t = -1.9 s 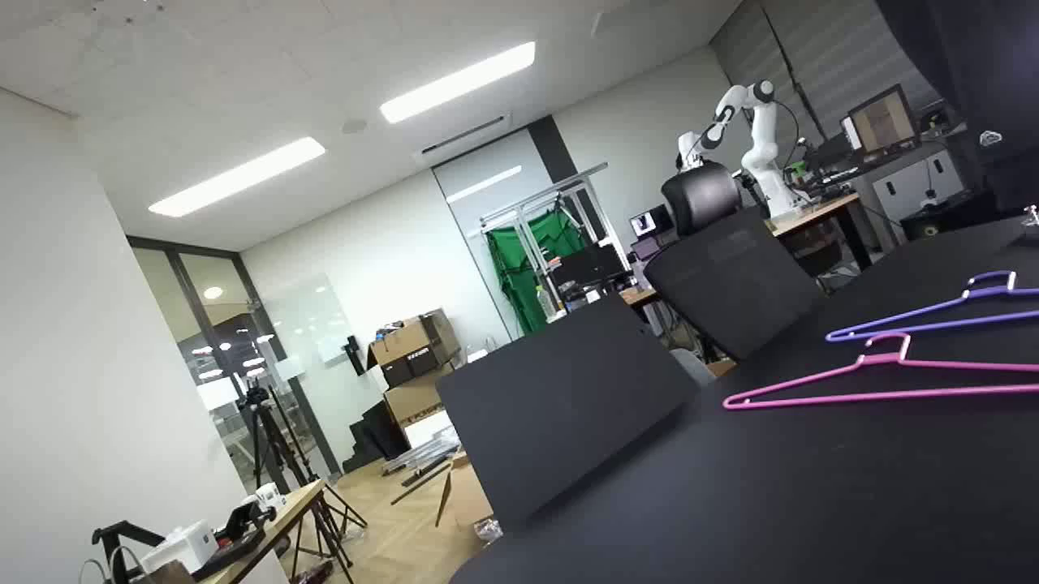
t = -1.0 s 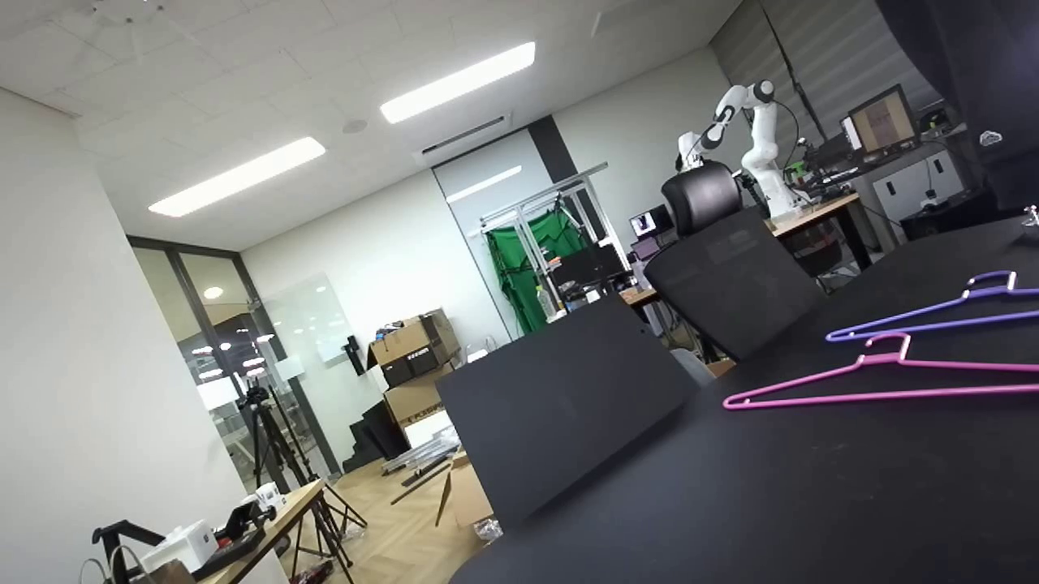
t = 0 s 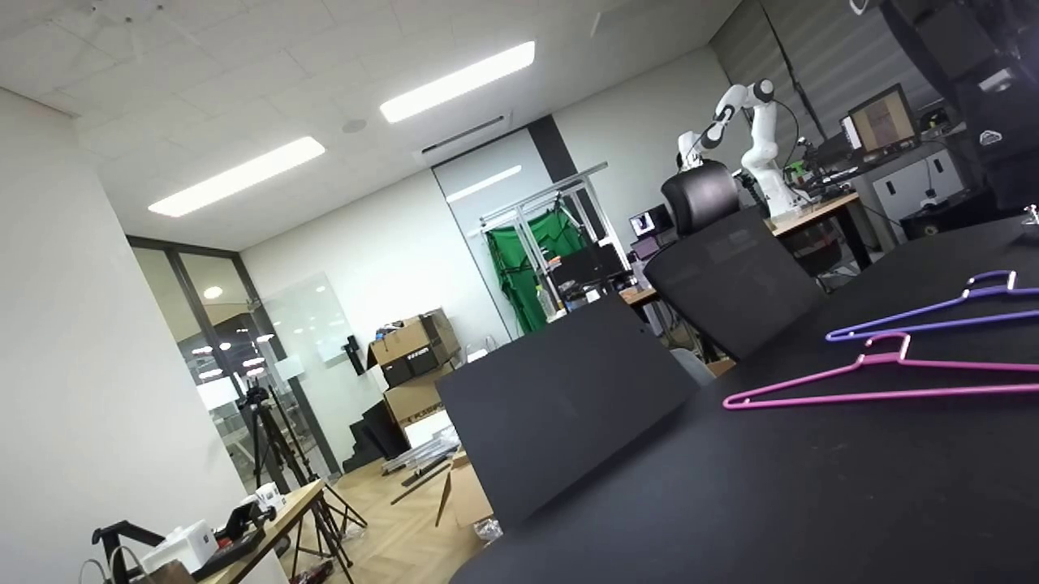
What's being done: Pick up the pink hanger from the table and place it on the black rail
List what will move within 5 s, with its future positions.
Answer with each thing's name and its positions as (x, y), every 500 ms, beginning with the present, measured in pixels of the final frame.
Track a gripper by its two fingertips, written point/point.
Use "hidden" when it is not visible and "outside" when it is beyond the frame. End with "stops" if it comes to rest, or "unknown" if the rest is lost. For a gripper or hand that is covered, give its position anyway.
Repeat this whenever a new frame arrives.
pink hanger: (898, 376) (898, 376) (898, 376) (898, 376) (898, 376) (898, 376) (898, 376) (899, 372) (915, 354) (923, 329) (953, 256)
purple hanger: (990, 307) (990, 307) (990, 307) (990, 307) (990, 307) (990, 307) (990, 307) (992, 304) (1016, 287) stops
black robot gripper: outside outside outside (984, 288)/(1037, 270) (987, 328)/(1037, 320) (996, 354)/(1037, 350) (1008, 370)/(1036, 370) (1013, 368)/(1025, 369) (1019, 353)/(1029, 356) (1026, 292)/(1036, 294) (1031, 185)/(1037, 185)

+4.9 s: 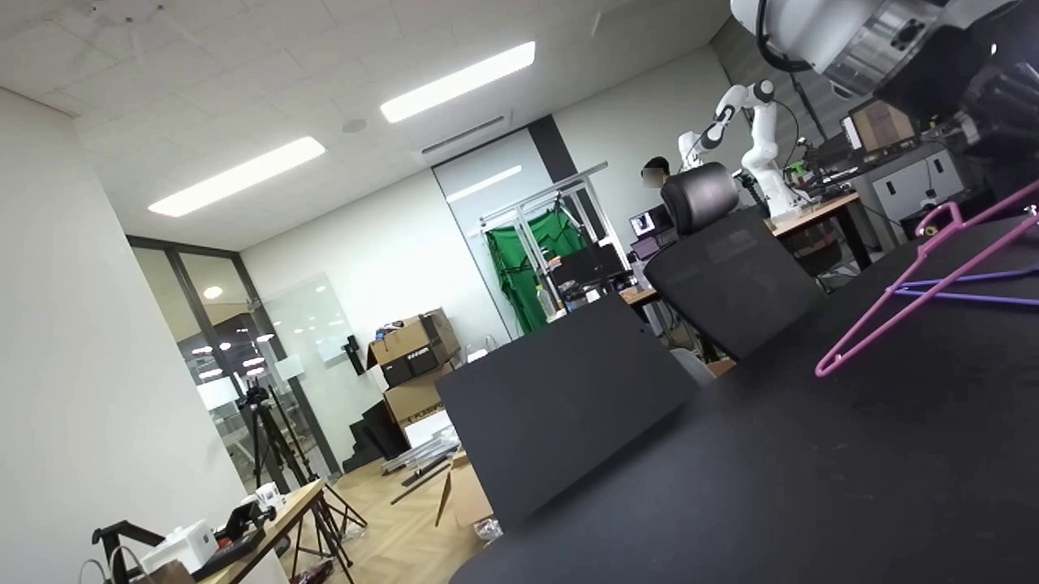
pink hanger: (951, 263) (960, 208) (938, 143) (910, 113) (894, 97) (894, 98) (865, 89) (830, 45) (801, 19) (774, 11) (737, 5)

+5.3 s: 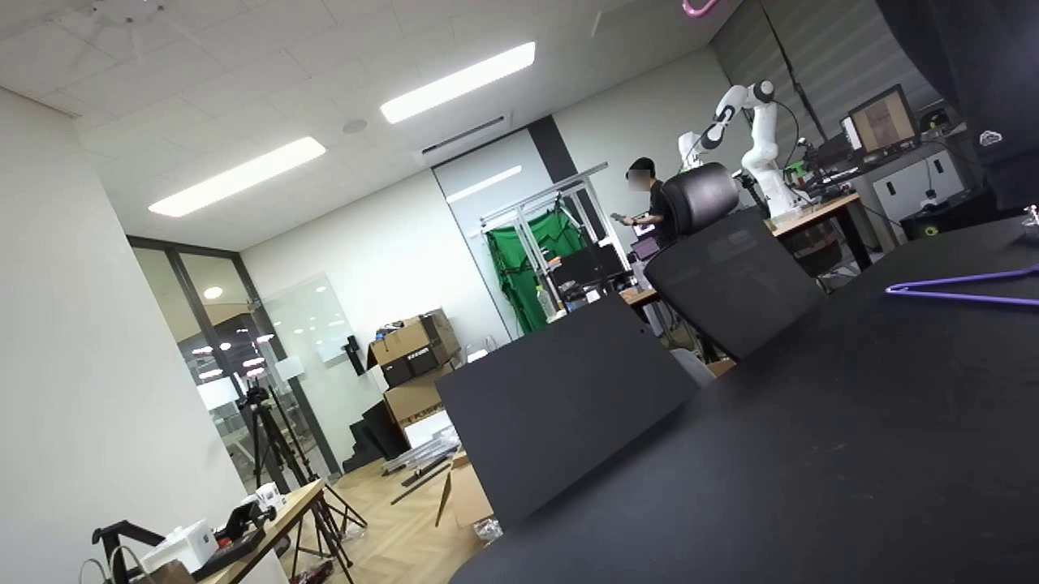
pink hanger: (703, 3) hidden hidden hidden hidden hidden hidden (614, 3) (652, 5) (677, 6) (705, 3)

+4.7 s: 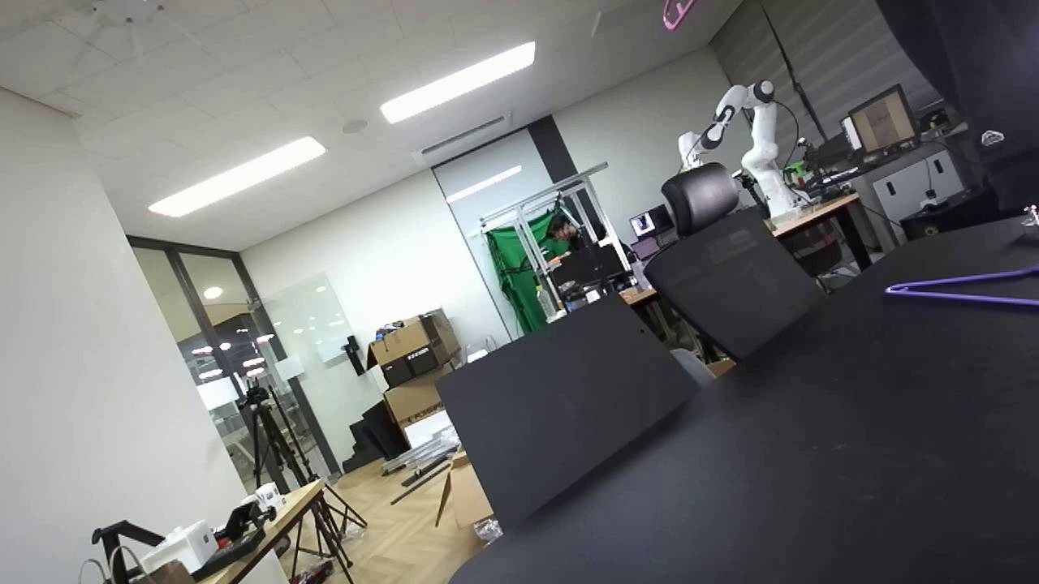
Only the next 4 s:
pink hanger: (680, 6) (717, 2) (684, 2) (635, 5) (658, 5) (661, 6) (645, 7) (636, 8) (630, 8)

